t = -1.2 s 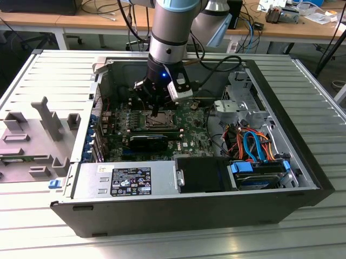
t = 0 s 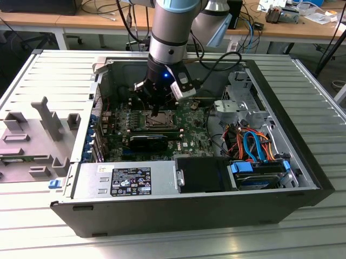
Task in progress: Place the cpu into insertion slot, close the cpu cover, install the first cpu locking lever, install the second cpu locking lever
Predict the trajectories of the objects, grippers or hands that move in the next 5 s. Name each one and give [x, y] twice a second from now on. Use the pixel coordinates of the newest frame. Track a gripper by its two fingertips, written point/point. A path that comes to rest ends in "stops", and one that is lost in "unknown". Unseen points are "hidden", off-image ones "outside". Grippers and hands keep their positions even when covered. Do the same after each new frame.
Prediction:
gripper: [155, 114]/[155, 114] [155, 114]/[155, 114] [155, 114]/[155, 114] [160, 115]/[159, 115] [163, 115]/[163, 115] [163, 115]/[163, 115] [160, 115]/[160, 115] [155, 113]/[155, 113] [150, 111]/[150, 111] [147, 111]/[146, 111] [145, 110]/[145, 110]

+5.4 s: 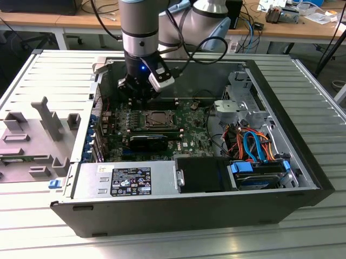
gripper: [145, 109]/[145, 109] [145, 108]/[144, 108] [142, 107]/[142, 107] [138, 106]/[138, 106] [137, 103]/[137, 103] [137, 101]/[137, 101] [137, 99]/[137, 99] [138, 98]/[138, 98] [140, 98]/[140, 98] [143, 98]/[142, 98] [144, 98]/[144, 98]

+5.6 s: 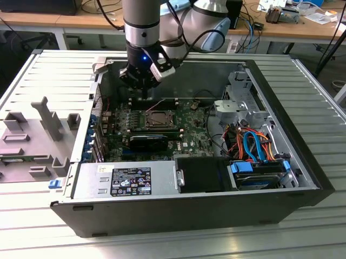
gripper: [145, 98]/[145, 98] [145, 101]/[145, 101] [147, 104]/[147, 104] [148, 105]/[148, 105] [148, 106]/[148, 106] [149, 107]/[148, 107] [149, 108]/[149, 108] [152, 108]/[152, 108] [155, 108]/[155, 108] [158, 108]/[158, 108] [161, 108]/[161, 108]

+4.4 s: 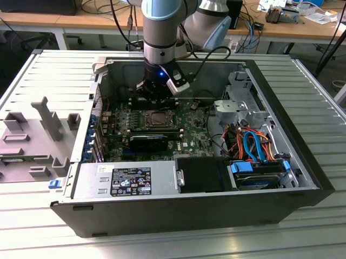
gripper: [158, 108]/[158, 108] [161, 108]/[160, 108] [162, 109]/[162, 109] [163, 109]/[162, 109] [163, 109]/[162, 109] [163, 110]/[163, 110] [163, 111]/[163, 111] [164, 111]/[164, 111] [167, 111]/[167, 112] stops

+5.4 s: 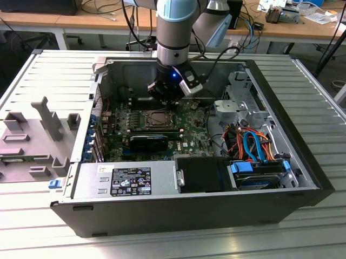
gripper: [168, 109]/[168, 109] [165, 109]/[165, 109] [161, 108]/[161, 108] [158, 108]/[158, 108] [157, 108]/[157, 108] [157, 108]/[157, 108] [157, 109]/[157, 109] [158, 109]/[157, 109] [158, 110]/[158, 110] [163, 111]/[163, 111] [164, 109]/[164, 110]

